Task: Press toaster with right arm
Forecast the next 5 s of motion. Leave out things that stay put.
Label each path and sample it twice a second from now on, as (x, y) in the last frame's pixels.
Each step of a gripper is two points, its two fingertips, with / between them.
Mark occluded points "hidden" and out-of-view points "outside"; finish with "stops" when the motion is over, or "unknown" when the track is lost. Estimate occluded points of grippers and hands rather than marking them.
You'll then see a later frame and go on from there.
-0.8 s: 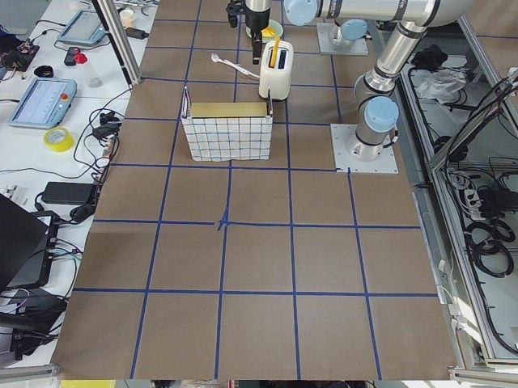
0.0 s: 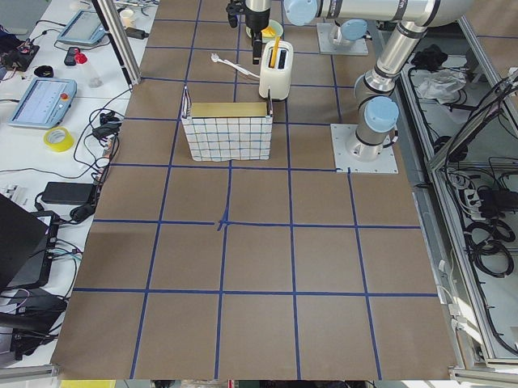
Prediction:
robot's right gripper: outside outside outside (284, 2)/(284, 2) (278, 21)/(278, 21) (278, 31)/(278, 31) (279, 34)/(279, 34) (280, 37)/(280, 37) (280, 40)/(280, 40) (281, 44)/(281, 44) (280, 47)/(280, 47)

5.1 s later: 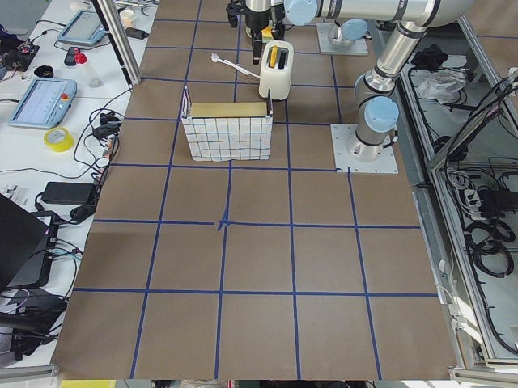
robot's right gripper: (280, 48)/(280, 48) (280, 45)/(280, 45) (274, 34)/(274, 34) (261, 7)/(261, 7) outside outside outside outside outside outside outside

